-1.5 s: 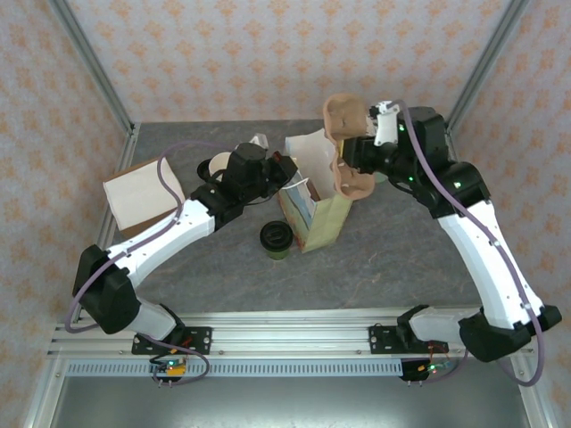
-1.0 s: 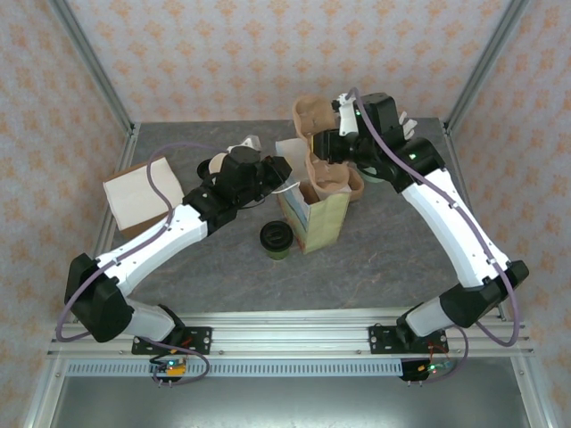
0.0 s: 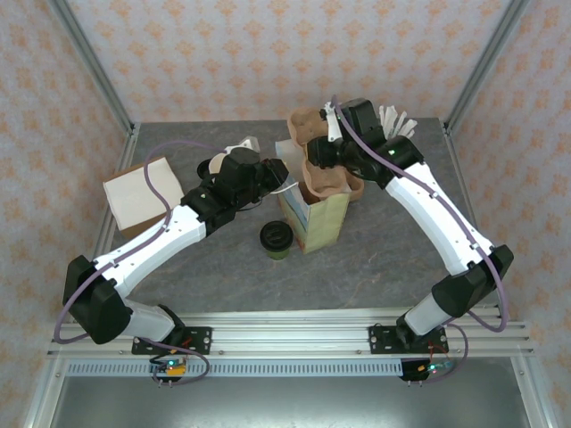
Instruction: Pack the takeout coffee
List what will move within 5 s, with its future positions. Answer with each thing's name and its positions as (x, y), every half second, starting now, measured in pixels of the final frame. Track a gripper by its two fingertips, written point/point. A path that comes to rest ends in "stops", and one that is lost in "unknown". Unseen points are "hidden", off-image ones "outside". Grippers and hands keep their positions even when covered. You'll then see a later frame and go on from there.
robot's left gripper: (280, 170)/(284, 167) (280, 170)/(284, 167) (280, 170)/(284, 167) (280, 170)/(284, 168) (280, 170)/(283, 168) (280, 170)/(283, 168) (280, 170)/(283, 168) (280, 170)/(283, 168) (268, 165)/(280, 160) (256, 143)/(271, 140) (268, 142)/(283, 141)
robot's right gripper: (312, 150)/(321, 148) (312, 154)/(322, 152) (311, 155)/(321, 153) (312, 157)/(322, 155) (314, 158)/(323, 157) (308, 153)/(318, 151) (307, 144)/(317, 143) (309, 156)/(319, 154) (312, 161)/(322, 160) stops

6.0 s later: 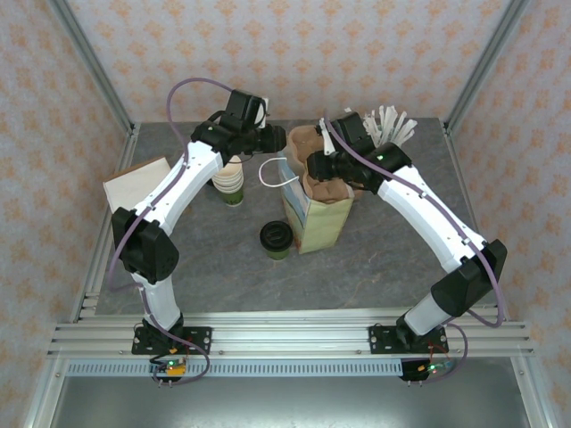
brown pulp cup carrier: (318, 167) (319, 172) (319, 177) (320, 179) (319, 185) (319, 189) (319, 193) (318, 196) (317, 199) hidden hidden
robot's left gripper: (269, 140)/(281, 139) (270, 140)/(282, 139) (273, 143)/(285, 142) (273, 145)/(286, 143) (269, 141)/(290, 139) (266, 132)/(288, 130) (257, 132)/(280, 129) (253, 136)/(277, 134) (248, 135)/(272, 133) (243, 138)/(268, 136) (242, 140)/(266, 138)
robot's right gripper: (312, 165)/(322, 164) (313, 172)/(322, 170) (313, 177)/(322, 175) (314, 179)/(324, 177) (313, 185)/(323, 183) (312, 188)/(322, 186) (313, 194)/(322, 191) (313, 196)/(322, 193) (311, 198)/(320, 195) stops

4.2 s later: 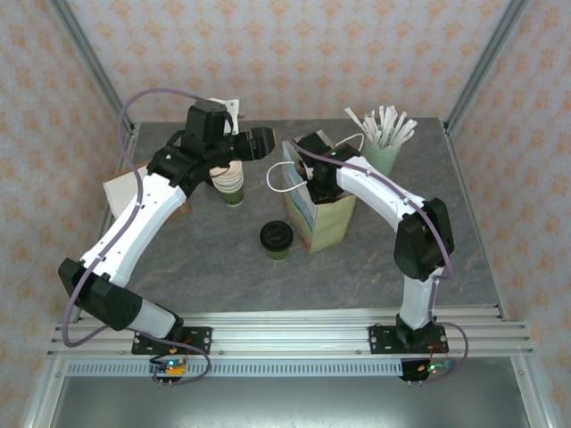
robot's left gripper: (246, 138)/(270, 136) (242, 139)/(267, 137) (242, 141)/(266, 138) (241, 141)/(266, 139) (241, 143)/(266, 141) (241, 143)/(266, 141) (241, 143)/(266, 141) (241, 145)/(266, 143) (240, 144)/(265, 142) (240, 145)/(264, 143) (231, 155)/(256, 153)
robot's right gripper: (311, 198)/(320, 195) (311, 200)/(319, 197) (310, 203)/(319, 200) (311, 209)/(320, 206) (311, 213)/(321, 210) (307, 212)/(323, 207) (303, 204)/(325, 197) (302, 192)/(326, 185) (302, 177)/(330, 170) (304, 164)/(334, 158) (304, 163)/(334, 152)

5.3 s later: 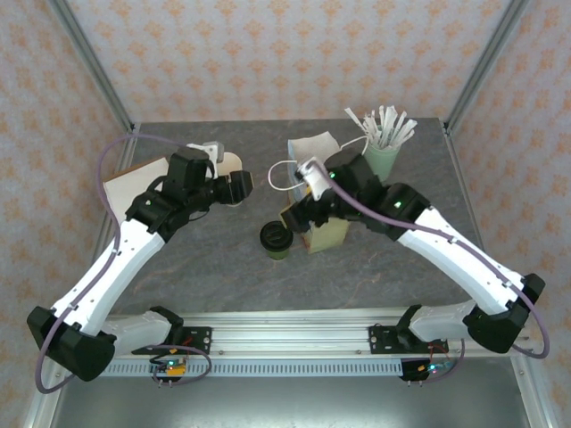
robot's left gripper: (223, 180)/(248, 178) (220, 195)/(244, 193) (217, 194)/(242, 192) (203, 195)/(229, 190) (197, 196)/(222, 190) stops
robot's right gripper: (285, 212)/(307, 192) (274, 242)/(293, 221) (274, 206)/(298, 186) (253, 237)/(272, 215) (263, 244)/(283, 219) (266, 242)/(285, 220) (269, 243)/(287, 223) stops

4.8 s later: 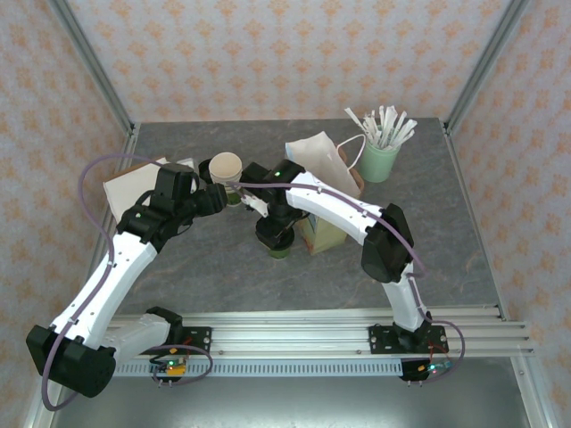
green coffee cup with black lid: (277, 238) (275, 236) (266, 230) (255, 234) (253, 215) (290, 175) (331, 152) (335, 167) (331, 181) (329, 186) (328, 190)
robot's left gripper: (194, 198)/(220, 192) (191, 197)/(216, 191) (187, 197)/(212, 189) (188, 197)/(212, 189) (191, 194)/(216, 187) (210, 181)/(233, 175) (256, 174)/(275, 171) (271, 176)/(282, 175) (275, 178)/(283, 177) (279, 178)/(281, 178) (280, 178)/(281, 178)
robot's right gripper: (272, 242)/(286, 226) (270, 239)/(284, 225) (262, 233)/(276, 218) (256, 238)/(269, 221) (257, 224)/(271, 206) (288, 183)/(306, 171) (339, 151)/(363, 146) (333, 170)/(356, 165) (327, 181)/(349, 175) (325, 185)/(345, 179) (324, 189)/(344, 183)

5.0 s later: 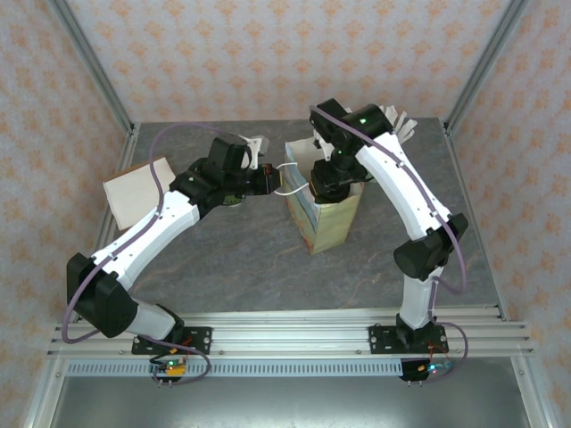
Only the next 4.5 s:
green coffee cup with black lid: (328, 190) (327, 193) (326, 195) (326, 197) (325, 199) (325, 201) (325, 201) (324, 203) stops
robot's right gripper: (324, 189)/(344, 183) (322, 193)/(342, 186) (321, 194)/(341, 187) (320, 196)/(339, 189) (321, 199)/(340, 191) (321, 201)/(339, 193) (320, 199)/(339, 192) (320, 203)/(337, 195) stops

